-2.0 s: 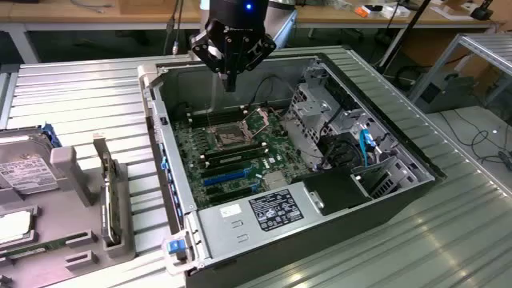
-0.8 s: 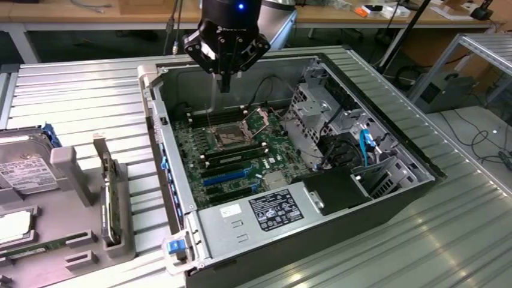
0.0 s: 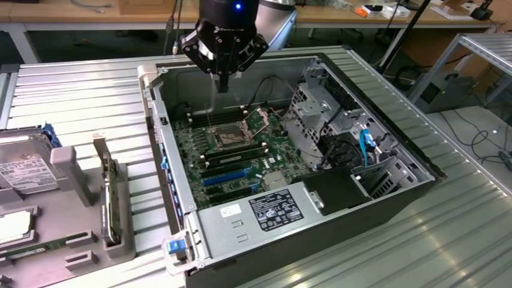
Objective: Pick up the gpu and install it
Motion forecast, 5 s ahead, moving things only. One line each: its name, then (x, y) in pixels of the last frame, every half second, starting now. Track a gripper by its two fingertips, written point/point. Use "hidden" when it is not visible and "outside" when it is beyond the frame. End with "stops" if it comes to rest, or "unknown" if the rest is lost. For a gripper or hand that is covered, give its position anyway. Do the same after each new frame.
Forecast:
gripper: (221, 89)/(221, 89) (219, 89)/(218, 89) (217, 89)/(217, 89) (216, 89)/(216, 89) (215, 89)/(215, 89) (214, 89)/(214, 90) (214, 90)/(213, 90) stops

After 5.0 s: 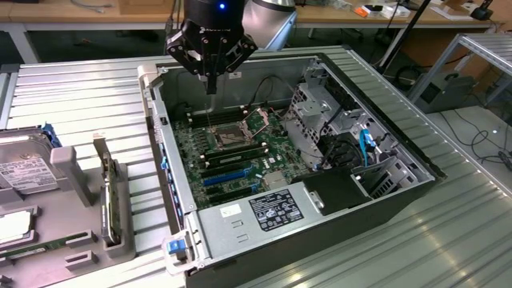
gripper: (210, 90)/(210, 90) (209, 90)/(209, 90) (208, 90)/(208, 90) (208, 90)/(207, 90) (207, 90)/(207, 90) (206, 91)/(206, 91) (205, 91)/(205, 91) (205, 91)/(205, 91) (203, 91)/(203, 91) (202, 91)/(201, 91) (198, 91)/(198, 91)

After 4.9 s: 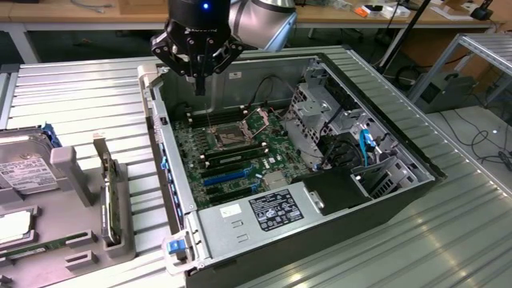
gripper: (199, 91)/(198, 91) (195, 92)/(194, 92) (192, 92)/(192, 92) (189, 93)/(189, 93) (184, 93)/(183, 93) (179, 94)/(178, 94) (176, 94)/(176, 94) (174, 94)/(174, 94) (171, 95)/(171, 95) (169, 95)/(169, 95) (166, 95)/(165, 95)

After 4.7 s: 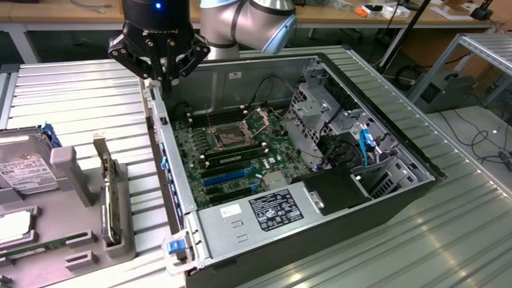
gripper: (167, 95)/(167, 95) (164, 95)/(164, 96) (160, 96)/(159, 96) (154, 97)/(154, 97) (150, 98)/(149, 98) (143, 98)/(142, 98) (138, 100)/(138, 100) (138, 108)/(137, 108) (137, 116)/(137, 116) (129, 128)/(128, 128) (124, 136)/(124, 136)

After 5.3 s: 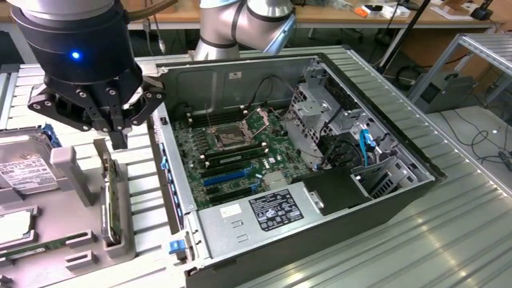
gripper: (121, 144)/(121, 144) (120, 153)/(119, 154) (120, 154)/(119, 154) (120, 154)/(119, 154) (124, 153)/(116, 154) (131, 152)/(108, 155) (129, 153)/(106, 157) (122, 157)/(99, 161) (124, 161)/(101, 165) stops

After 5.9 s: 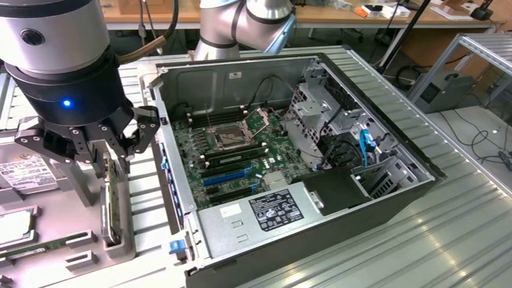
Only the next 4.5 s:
gripper: (126, 168)/(104, 171) (126, 170)/(105, 173) (127, 171)/(105, 175) (127, 173)/(106, 176) (128, 174)/(107, 178) (128, 176)/(107, 179) (129, 177)/(108, 180) (129, 178)/(108, 182) (126, 180)/(105, 184) (125, 180)/(104, 184)

